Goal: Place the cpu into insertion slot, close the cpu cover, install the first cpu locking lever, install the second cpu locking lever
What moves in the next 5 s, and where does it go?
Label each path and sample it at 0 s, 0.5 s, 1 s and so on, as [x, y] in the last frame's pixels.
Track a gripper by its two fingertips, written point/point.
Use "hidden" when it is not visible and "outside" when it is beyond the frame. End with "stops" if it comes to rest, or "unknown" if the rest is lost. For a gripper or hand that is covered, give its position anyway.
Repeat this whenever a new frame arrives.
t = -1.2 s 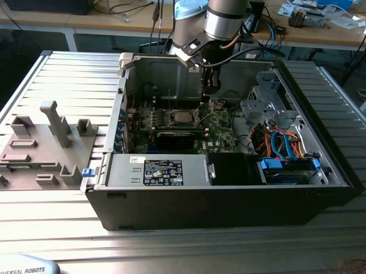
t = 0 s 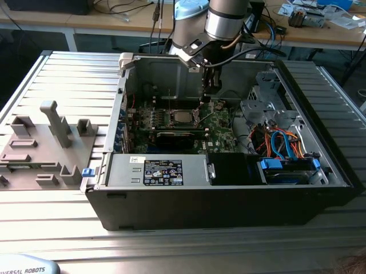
gripper: [206, 101]/[206, 101] [207, 101]/[207, 101] [210, 101]/[210, 101] [212, 102]/[212, 101] [213, 101]/[213, 101] [213, 102]/[213, 102] [214, 102]/[214, 102] [214, 102]/[214, 102] [214, 103]/[214, 102] [215, 103]/[215, 103] [217, 102]/[217, 102]

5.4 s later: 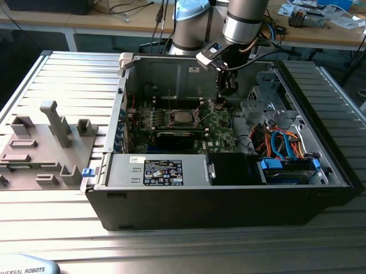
gripper: [218, 102]/[218, 102] [220, 104]/[219, 104] [219, 106]/[219, 106] [219, 106]/[219, 106] [217, 106]/[216, 106] [213, 106]/[213, 106] [211, 106]/[211, 106] [209, 106]/[209, 106] [208, 106]/[208, 106] stops

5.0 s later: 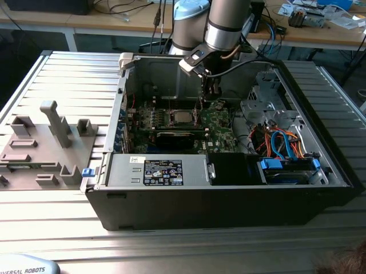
metal CPU socket cover: [198, 108] [198, 108] [197, 108] [195, 108] [188, 114] [184, 117] stops
gripper: [205, 106]/[205, 106] [204, 106]/[204, 106] [203, 106]/[203, 106] [202, 106]/[202, 106] [201, 106]/[200, 106] [199, 106]/[199, 106] [197, 106]/[197, 106] [196, 107]/[196, 106] [194, 107]/[194, 106] stops

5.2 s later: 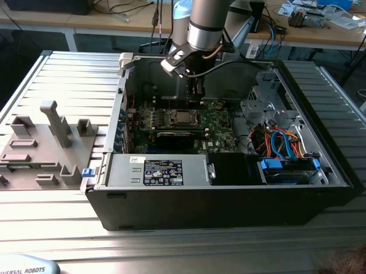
gripper: [191, 107]/[191, 107] [190, 107]/[190, 107] [190, 107]/[190, 107] [189, 107]/[189, 107] [188, 107]/[188, 107] [187, 107]/[187, 107] [186, 107]/[186, 107] [185, 107]/[185, 107] [184, 107]/[184, 107] stops

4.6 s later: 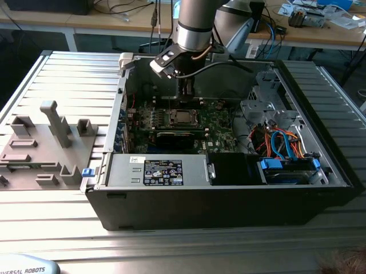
gripper: [183, 107]/[183, 107] [182, 108]/[182, 107] [181, 108]/[181, 107] [180, 108]/[180, 108] [179, 108]/[179, 108] [178, 108]/[178, 108] [178, 111]/[178, 111] [178, 113]/[178, 113] [177, 116]/[177, 115] stops

